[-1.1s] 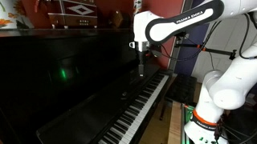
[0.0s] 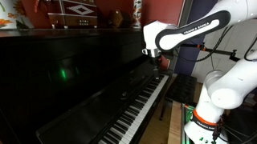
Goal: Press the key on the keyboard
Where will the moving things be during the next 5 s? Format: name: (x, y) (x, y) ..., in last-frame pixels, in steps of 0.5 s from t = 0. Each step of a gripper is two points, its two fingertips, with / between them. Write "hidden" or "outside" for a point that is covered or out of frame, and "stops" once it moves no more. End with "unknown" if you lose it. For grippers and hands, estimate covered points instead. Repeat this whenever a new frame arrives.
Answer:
gripper: (158, 74)/(157, 81) (157, 73)/(157, 80) (155, 75)/(155, 83) (142, 95)/(143, 105) (141, 93)/(142, 102) (127, 109)/(129, 121) (123, 116)/(124, 129) (125, 117)/(124, 128) (122, 125)/(121, 130) (119, 130)/(119, 130) (119, 129)/(119, 129)

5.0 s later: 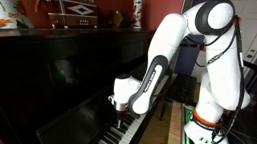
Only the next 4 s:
gripper: (119, 129)/(119, 129) (119, 128)/(119, 128) (120, 129)/(120, 129) (120, 130)/(120, 130) (119, 129)/(119, 129) (116, 124)/(116, 126) (121, 115)/(120, 125) (126, 107)/(126, 119) (129, 99)/(131, 111)

